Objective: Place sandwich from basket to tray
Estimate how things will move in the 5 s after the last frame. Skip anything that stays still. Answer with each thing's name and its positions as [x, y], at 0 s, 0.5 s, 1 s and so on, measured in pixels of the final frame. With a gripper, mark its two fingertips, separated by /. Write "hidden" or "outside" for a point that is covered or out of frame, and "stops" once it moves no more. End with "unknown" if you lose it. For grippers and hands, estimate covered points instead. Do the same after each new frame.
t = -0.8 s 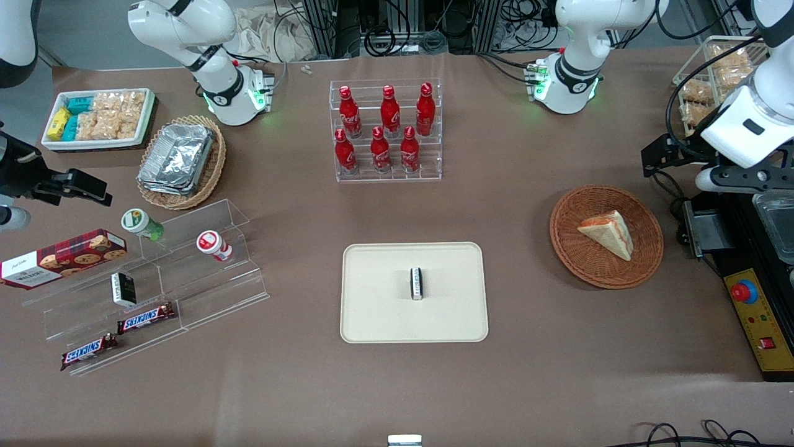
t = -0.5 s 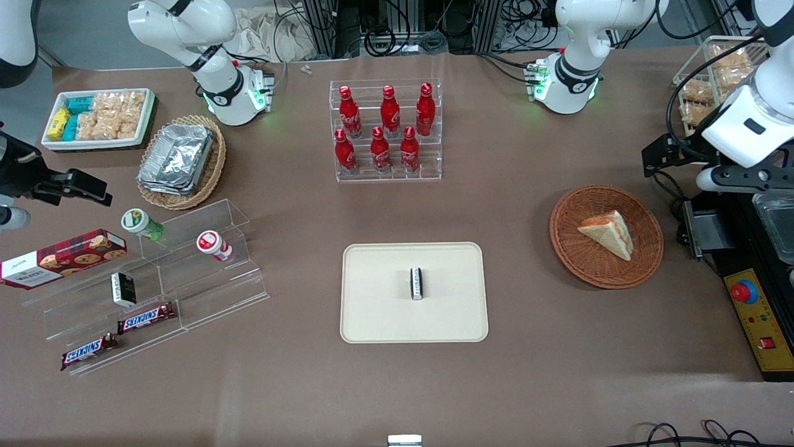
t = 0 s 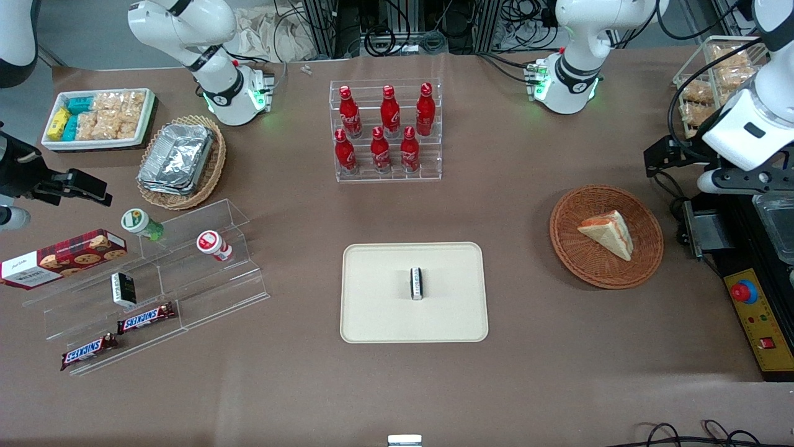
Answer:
gripper: [649, 173]/[701, 174] [655, 183]/[702, 170] [654, 186]/[691, 167] [630, 200]/[658, 178] [615, 220]/[637, 195] [607, 228]/[626, 203] [605, 236]/[623, 211] [603, 235]/[615, 218] [606, 233]/[610, 226] [621, 227]/[625, 221] [613, 220]/[620, 217]

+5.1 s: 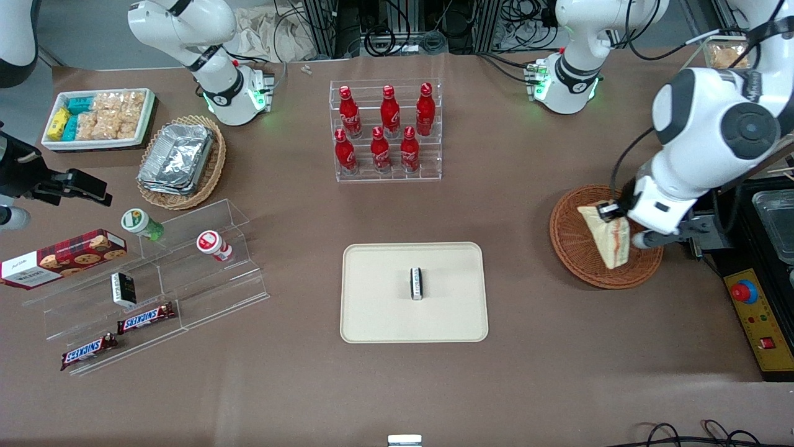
triangular sandwich: [608, 233] [543, 241] [502, 266] [475, 279] [462, 285] stops
gripper: [606, 220]/[613, 218] [541, 220]/[549, 220] [498, 246]/[505, 246] [473, 263]/[480, 263] [456, 271]/[462, 271] [451, 272]/[469, 273] [444, 271]/[478, 271] [456, 262]/[494, 261] [512, 224]/[556, 224] [602, 191]/[651, 191] [622, 171]/[671, 169]

